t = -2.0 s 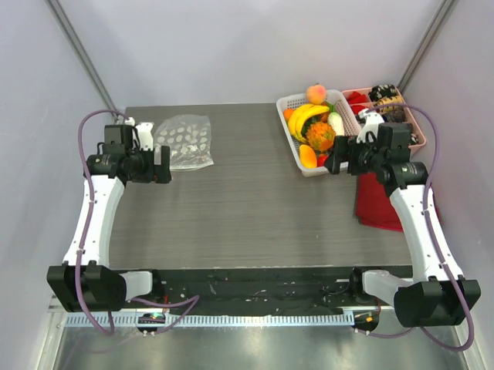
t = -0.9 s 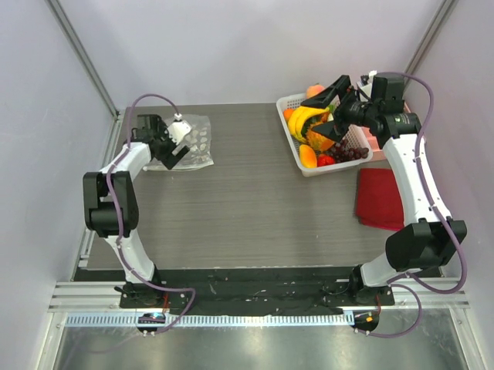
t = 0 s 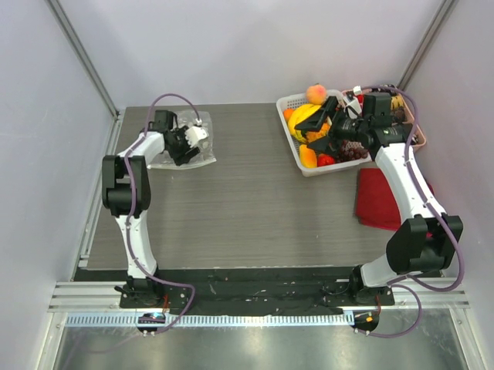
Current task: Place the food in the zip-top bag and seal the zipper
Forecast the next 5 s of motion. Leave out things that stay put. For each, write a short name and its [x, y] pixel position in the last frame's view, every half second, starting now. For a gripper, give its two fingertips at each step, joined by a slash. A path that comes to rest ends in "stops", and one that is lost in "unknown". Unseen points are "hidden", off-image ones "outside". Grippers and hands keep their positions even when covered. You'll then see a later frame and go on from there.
clear polka-dot zip-top bag: [183, 142] [186, 150] [189, 157] [189, 159] [190, 160] [192, 161] [207, 146] [212, 150] [217, 153] [221, 156] [226, 158]
robot's left gripper: [182, 149]/[188, 162] [189, 161]/[189, 161] [189, 134]/[189, 134] [180, 154]/[199, 166] [189, 164]/[202, 172] [202, 169]/[202, 169] [215, 145]/[215, 145] [218, 146]/[218, 146] [219, 148]/[219, 148] [215, 157]/[216, 151] [206, 159]/[225, 159]
robot's right gripper: [296, 128]/[308, 146] [296, 133]/[308, 146] [296, 136]/[309, 146] [292, 142]/[306, 151] [291, 144]/[305, 153] [289, 147]/[303, 155] [273, 153]/[285, 154] [239, 160]/[249, 158] [229, 156]/[234, 155] [232, 156]/[232, 156] [234, 156]/[235, 157]

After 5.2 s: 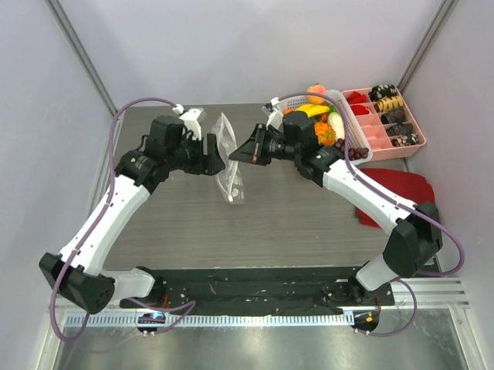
clear polka-dot zip-top bag: [228, 159] [221, 168] [233, 174] [233, 170] [236, 170] stops
toy peach: [316, 94] [316, 94] [316, 94] [316, 94] [315, 95] [315, 95] [311, 100] [304, 108] [303, 114] stops
robot's left gripper: [206, 163]/[224, 165] [192, 166]/[192, 166] [212, 171]/[212, 171] [219, 165]/[219, 165] stops
robot's right gripper: [231, 158]/[231, 158] [249, 162]/[249, 162] [254, 167]/[265, 163] [293, 121]/[312, 121] [304, 132]/[327, 127] [309, 137]/[332, 128] [316, 134]/[328, 129] [313, 137]/[325, 135] [325, 135]/[337, 135] [326, 114]/[338, 116] [315, 132]/[327, 132]

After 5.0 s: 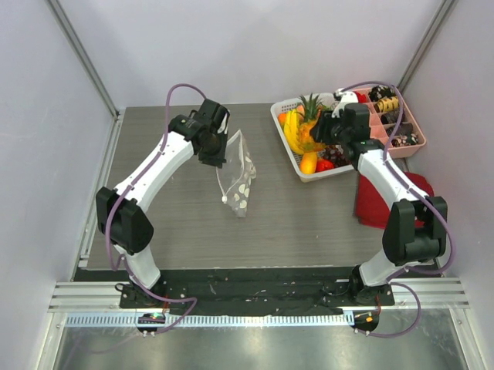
clear polka-dot zip-top bag: [237, 173] [237, 173] [237, 173] [237, 173] [237, 173] [237, 173] [237, 172] [241, 173] [258, 175] [249, 176] [215, 177]
toy pineapple: [310, 128] [314, 116] [316, 124] [316, 127] [316, 127] [316, 127] [319, 122] [319, 92] [310, 98] [304, 111] [300, 110]
robot's left gripper: [221, 166]/[221, 166] [220, 165]/[221, 165] [220, 165]/[220, 165] [220, 165]/[220, 165] [220, 165]/[220, 165] [220, 165]/[220, 165] [220, 165]/[220, 165] [223, 166]/[223, 166] [246, 172]/[246, 172] [252, 171]/[252, 171] [202, 161]/[202, 161]
robot's right gripper: [315, 132]/[327, 131] [316, 122]/[328, 118] [307, 111]/[330, 103] [306, 103]/[329, 98] [301, 110]/[322, 110] [307, 108]/[321, 110] [318, 103]/[320, 103] [331, 53]/[332, 54] [319, 82]/[320, 83] [309, 85]/[310, 86] [311, 82]/[312, 83]

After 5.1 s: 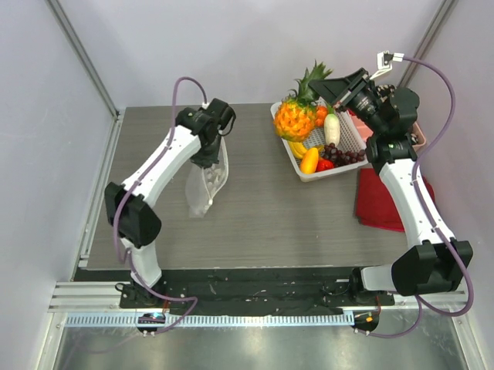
clear polka-dot zip-top bag: [207, 177] [221, 184] [235, 191] [238, 195] [241, 192] [242, 192] [235, 179] [234, 169] [242, 177] [242, 182] [241, 184]
toy pineapple: [299, 109] [292, 116] [270, 128] [263, 148] [261, 160] [269, 160] [272, 169] [274, 163] [276, 155] [273, 157] [268, 165]
robot's left gripper: [203, 166]/[203, 166] [244, 171]/[244, 171] [254, 173]/[254, 173] [254, 174]/[254, 174] [256, 172]/[256, 172] [255, 167]/[255, 167] [251, 161]/[251, 161] [254, 160]/[254, 160] [267, 162]/[267, 162] [264, 151]/[264, 151] [265, 151]/[265, 151]
robot's right gripper: [311, 82]/[312, 83] [307, 92]/[308, 92] [278, 104]/[279, 105] [276, 125]/[277, 126] [273, 144]/[274, 146] [281, 142]/[282, 144] [290, 151]/[292, 152] [284, 136]/[286, 137] [281, 127]/[284, 128] [283, 132]/[285, 134] [271, 149]/[272, 151]

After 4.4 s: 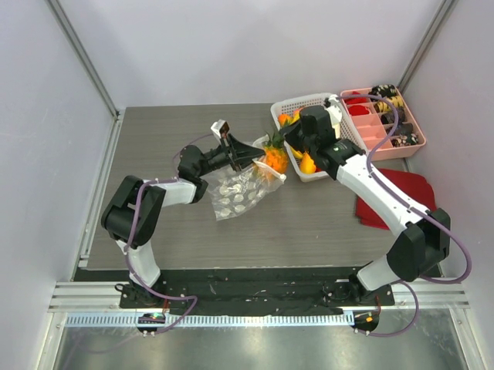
clear polka-dot zip-top bag: [242, 182] [241, 183] [239, 185] [238, 187] [252, 189] [242, 188] [234, 184] [233, 187] [233, 190] [242, 191] [248, 189]
toy pineapple: [274, 156] [268, 164] [262, 171] [256, 179] [267, 179] [258, 185] [253, 186] [251, 185] [251, 187] [251, 194] [248, 197]
robot's left gripper: [265, 151]/[265, 151] [265, 151]/[265, 151] [266, 148]/[266, 148] [265, 149]/[265, 149] [264, 158]/[264, 158] [257, 170]/[257, 170] [256, 172]/[256, 172] [256, 168]/[256, 168] [257, 167]/[257, 167] [244, 167]/[244, 167] [229, 182]/[229, 182]
robot's right gripper: [283, 132]/[285, 133] [274, 146]/[275, 148] [268, 133]/[269, 134] [248, 146]/[249, 147] [253, 147]/[254, 147] [257, 165]/[271, 151] [296, 165]/[306, 166] [287, 166]/[295, 169] [274, 173]/[282, 175] [279, 170]/[279, 170] [276, 173]/[276, 173]

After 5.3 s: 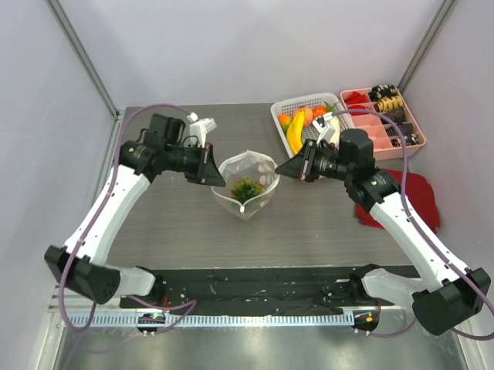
clear polka-dot zip-top bag: [246, 185] [248, 197] [251, 195] [254, 193] [249, 188] [226, 196] [228, 190] stops
toy pineapple: [247, 193] [246, 210] [249, 209] [252, 207] [249, 204] [218, 203] [223, 202] stops
robot's left gripper: [225, 183]/[225, 183] [220, 187]/[225, 188] [224, 174]/[238, 174] [240, 160]/[248, 159] [235, 161]/[235, 161] [231, 167]/[231, 167] [233, 161]/[233, 161] stops
robot's right gripper: [277, 170]/[277, 170] [276, 178]/[276, 178] [275, 180]/[275, 180] [269, 172]/[269, 172] [267, 163]/[267, 163] [279, 137]/[295, 131] [311, 136]/[329, 133] [318, 134]/[334, 132] [326, 108]/[339, 106] [326, 113]/[336, 112] [327, 102]/[327, 102]

